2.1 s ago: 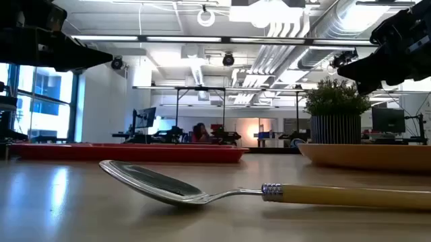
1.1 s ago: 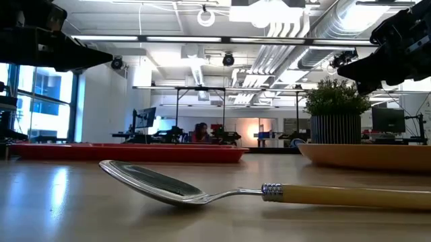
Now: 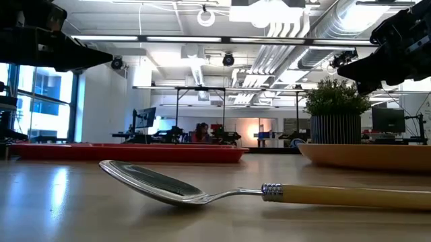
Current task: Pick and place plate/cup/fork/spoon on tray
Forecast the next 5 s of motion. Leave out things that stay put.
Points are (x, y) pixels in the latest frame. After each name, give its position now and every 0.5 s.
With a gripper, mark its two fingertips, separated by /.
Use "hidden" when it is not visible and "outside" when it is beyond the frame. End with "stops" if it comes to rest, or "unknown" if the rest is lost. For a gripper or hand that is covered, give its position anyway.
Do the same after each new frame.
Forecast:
orange plate: (392, 157) (392, 157) (392, 157) (392, 157) (392, 157) (392, 157) (392, 157) (392, 157) (392, 157) (393, 151) (395, 142)
robot's left gripper: (112, 58)/(112, 58) (112, 58)/(112, 58) (113, 53)/(113, 53) (112, 50)/(112, 50) (103, 15)/(103, 15) (120, 27)/(120, 27) (130, 27)/(130, 27) (149, 41)/(148, 41) (165, 61)/(165, 59) (164, 71)/(166, 67) (163, 74)/(166, 72)
robot's right gripper: (338, 73)/(338, 73) (338, 73)/(338, 73) (338, 73)/(338, 73) (327, 73)/(327, 73) (338, 95)/(338, 95) (330, 96)/(330, 96) (333, 91)/(333, 91) (289, 52)/(289, 52) (306, 96)/(307, 97) (342, 102)/(351, 107) outside

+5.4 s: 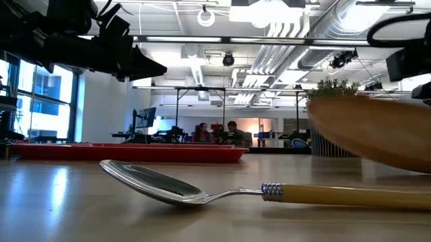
orange plate: (396, 134) (394, 155) (395, 157) (328, 121) (261, 86) (189, 119) (157, 138) (153, 143) stops
robot's left gripper: (164, 72)/(166, 70) (164, 70)/(166, 68) (163, 74)/(166, 72) (162, 80)/(165, 78) (162, 67)/(165, 65) (158, 61)/(162, 59) (158, 69)/(161, 67) (150, 88)/(154, 88) (144, 95)/(148, 96) (152, 83)/(156, 82) (158, 74)/(161, 69)
robot's right gripper: outside outside outside (407, 159)/(404, 158) (264, 76)/(264, 76) (189, 120)/(189, 120) (154, 147)/(154, 147) (156, 137)/(159, 134) (188, 103)/(191, 103) (259, 110)/(263, 117) (381, 116)/(376, 124)

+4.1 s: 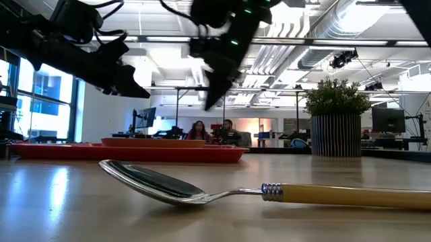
spoon with yellow handle: (275, 191) (275, 191) (275, 191) (275, 191) (274, 191) (273, 191) (263, 185) (234, 157) (199, 98) (202, 109) (214, 124)
robot's left gripper: (144, 95)/(149, 96) (153, 81)/(157, 80) (159, 73)/(162, 68) (160, 60)/(163, 54) (161, 57)/(163, 51) (162, 49)/(162, 40) (160, 37)/(158, 27) (160, 36)/(159, 27) (158, 38)/(160, 32) (156, 53)/(160, 50) (155, 64)/(159, 62)
robot's right gripper: (207, 111)/(209, 111) (275, 111)/(276, 118) (346, 111)/(345, 117) (222, 106)/(215, 109) (152, 102)/(140, 121) (129, 177)/(118, 188) (141, 191)/(138, 197) (135, 135)/(135, 135) (149, 77)/(149, 77) (176, 94)/(176, 94) (203, 114)/(203, 114)

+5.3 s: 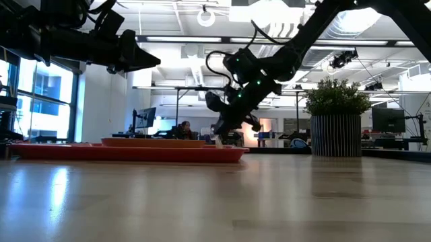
orange plate: (153, 144) (156, 143) (160, 143) (164, 144) (164, 144) (164, 144) (164, 144) (164, 144) (164, 144) (158, 144) (148, 144)
spoon with yellow handle: (217, 138) (211, 141) (209, 141) (211, 140) (211, 140) (211, 141) (211, 141) (214, 140) (221, 139) (221, 142) (217, 148)
robot's left gripper: (156, 64)/(160, 62) (156, 62)/(160, 61) (155, 64)/(159, 62) (154, 64)/(159, 63) (152, 73)/(157, 71) (153, 70)/(159, 67) stops
robot's right gripper: (213, 132)/(213, 132) (208, 132)/(208, 132) (207, 137)/(208, 137) (218, 123)/(219, 123) (211, 124)/(213, 125) (197, 108)/(199, 112) (199, 125)/(201, 129) (200, 132)/(201, 134) (203, 113)/(203, 113) (213, 139)/(213, 139) (212, 141)/(212, 141)

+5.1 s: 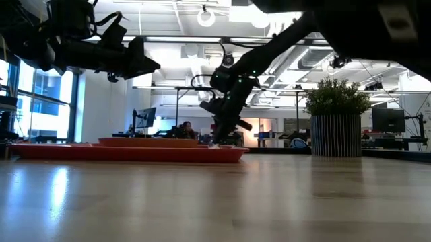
fork with wooden handle: hidden hidden hidden hidden hidden hidden hidden hidden hidden (319, 91) (281, 83)
robot's left gripper: (155, 70)/(160, 67) (156, 70)/(161, 67) (156, 72)/(161, 69) (156, 81)/(161, 79) (157, 78)/(162, 75) (159, 77)/(163, 74) (159, 71)/(163, 68) (159, 69)/(163, 65) (159, 67)/(163, 64) (159, 67)/(163, 63) (184, 37)/(184, 30)
robot's right gripper: (213, 142)/(213, 142) (207, 142)/(208, 142) (228, 124)/(236, 126) (252, 109)/(259, 113) (386, 111)/(383, 124) outside outside outside outside outside (328, 70)/(328, 70)

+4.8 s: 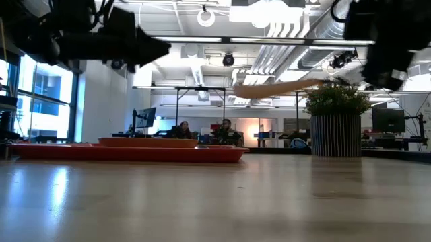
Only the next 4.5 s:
fork with wooden handle: (303, 85) (248, 80) (238, 76) (228, 73) (222, 66) (217, 59) (213, 52) (221, 98) (227, 130) (228, 143)
robot's left gripper: (169, 51)/(171, 46) (218, 56)/(218, 49) (220, 79)/(219, 72) (217, 90)/(218, 87) (219, 82)/(220, 82) (217, 54)/(218, 52) (217, 61)/(218, 59) (205, 88)/(210, 86) (185, 104)/(193, 103) (177, 114)/(185, 115)
robot's right gripper: (366, 75)/(366, 75) (296, 69)/(296, 69) (275, 58)/(275, 58) (264, 48)/(264, 48) (258, 55)/(263, 59) (242, 29)/(243, 42) (220, 19)/(221, 24) (219, 69)/(219, 69) (213, 127)/(213, 127) (213, 136)/(216, 139)

